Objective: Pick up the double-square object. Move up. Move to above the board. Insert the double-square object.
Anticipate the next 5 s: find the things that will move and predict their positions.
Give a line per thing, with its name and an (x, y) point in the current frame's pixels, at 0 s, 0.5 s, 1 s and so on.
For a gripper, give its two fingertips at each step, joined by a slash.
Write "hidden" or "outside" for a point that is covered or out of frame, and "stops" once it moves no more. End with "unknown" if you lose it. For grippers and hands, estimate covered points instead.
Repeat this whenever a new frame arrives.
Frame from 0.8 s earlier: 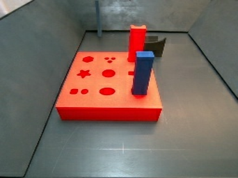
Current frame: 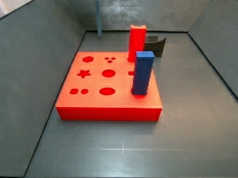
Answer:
grey-blue double-square peg: (98, 19) (98, 19) (98, 19) (96, 18) (97, 18) (97, 17) (96, 10) (98, 3) (99, 0) (99, 0) (102, 0)
gripper: outside outside (107, 7)/(88, 7) (102, 10)/(91, 10) (102, 9)/(94, 9) (102, 9)/(93, 9) outside outside outside outside outside

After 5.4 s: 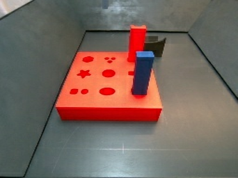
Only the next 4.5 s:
grey-blue double-square peg: (105, 0) (108, 0) (114, 0) (121, 0) (135, 0) (138, 0) (138, 6) (139, 17) (145, 32) (144, 41)
gripper: outside outside outside outside outside outside outside (147, 4)/outside (151, 23)/(149, 17) (148, 33)/(148, 27)

